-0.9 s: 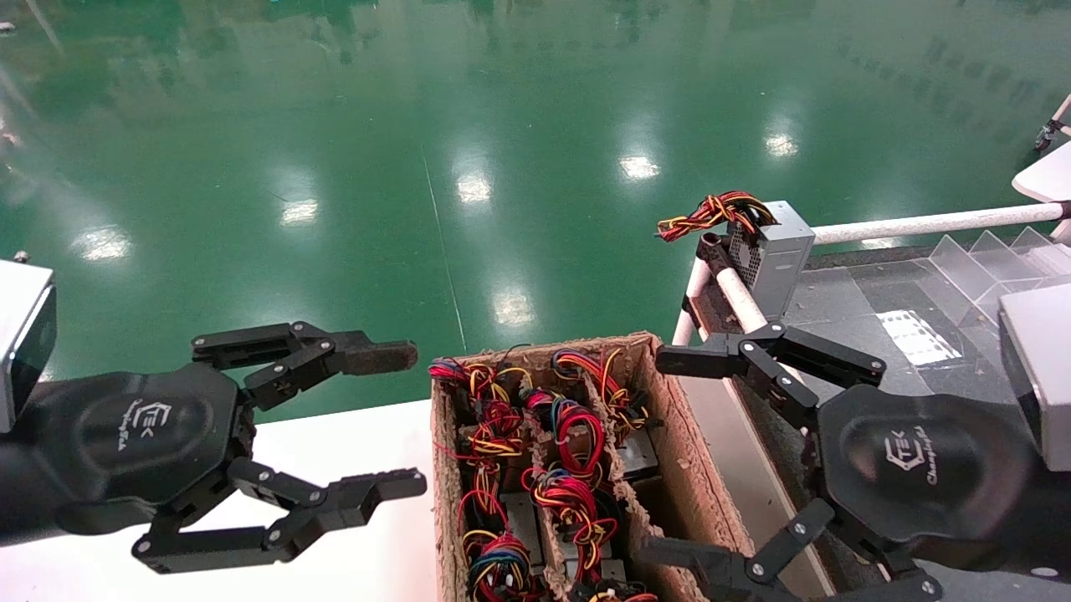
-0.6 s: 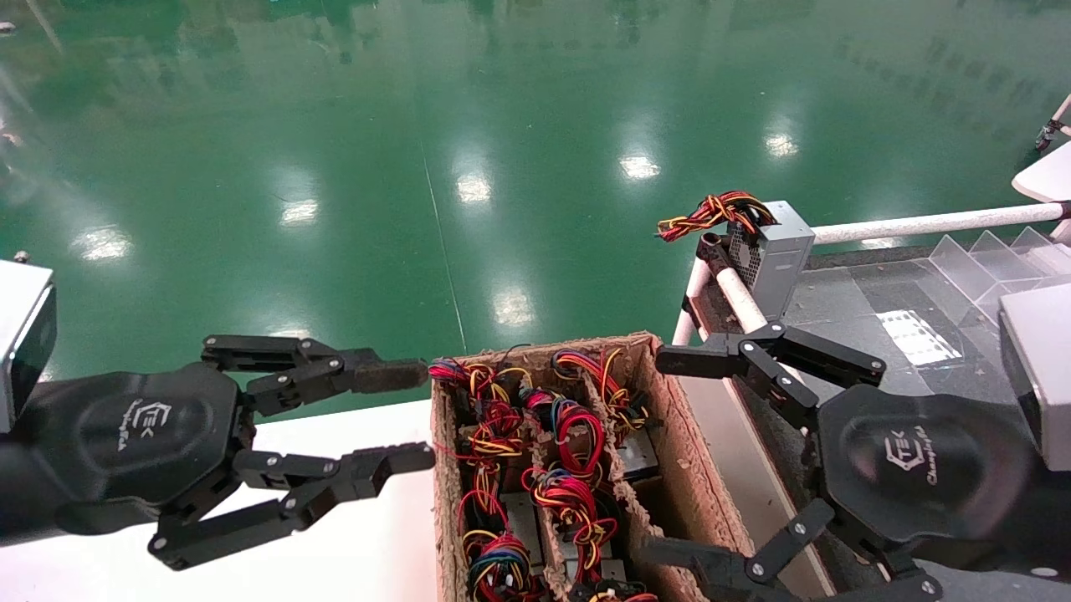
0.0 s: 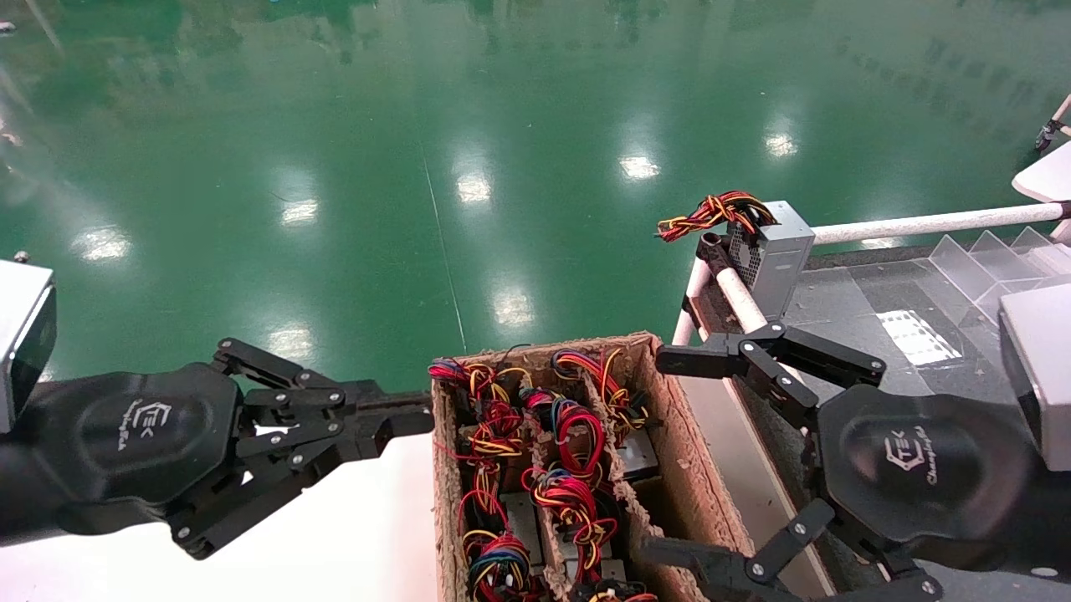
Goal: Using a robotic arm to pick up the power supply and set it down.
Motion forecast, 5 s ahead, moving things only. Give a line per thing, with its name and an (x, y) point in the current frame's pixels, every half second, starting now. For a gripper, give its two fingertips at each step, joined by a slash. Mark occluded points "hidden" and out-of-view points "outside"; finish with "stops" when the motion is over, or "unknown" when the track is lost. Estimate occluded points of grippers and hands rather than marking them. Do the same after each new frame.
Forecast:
grey power supply with coloured cables: (626, 451) (626, 451) (626, 451) (626, 451) (626, 451) (626, 451) (626, 451) (626, 451) (624, 446) (623, 440) (629, 388)
robot's left gripper: (434, 425)/(433, 396) (435, 415)/(435, 406) (434, 426)/(433, 396) (425, 461)/(424, 366) (407, 497)/(407, 343) (399, 509)/(401, 336) stops
robot's right gripper: (646, 545)/(655, 394) (646, 545)/(655, 394) (642, 532)/(654, 391) (613, 485)/(636, 378) (578, 410)/(613, 355) (562, 394)/(600, 360) (568, 383)/(605, 358) (577, 380)/(605, 360) (578, 375)/(590, 365) (582, 353)/(585, 350) (607, 274)/(610, 272)

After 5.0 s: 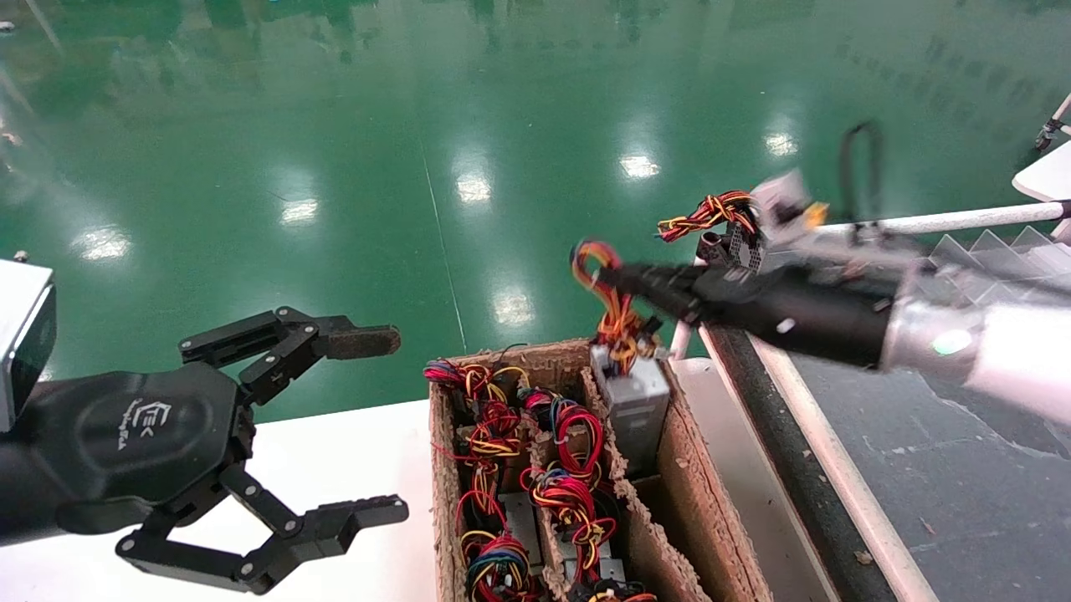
grey power supply with coloured cables: (629, 388) (684, 286) (794, 255) (853, 252) (922, 247) (847, 249) (832, 244) stops
robot's right gripper: (607, 274)/(610, 272) (716, 143)/(718, 142) (821, 118)/(824, 117) (904, 117)/(908, 116) (940, 128)/(945, 128) (879, 132)/(883, 131) (829, 128)/(833, 126) (818, 133)/(824, 131) (817, 130)/(836, 122) (795, 121)/(838, 103) (756, 145)/(807, 112)

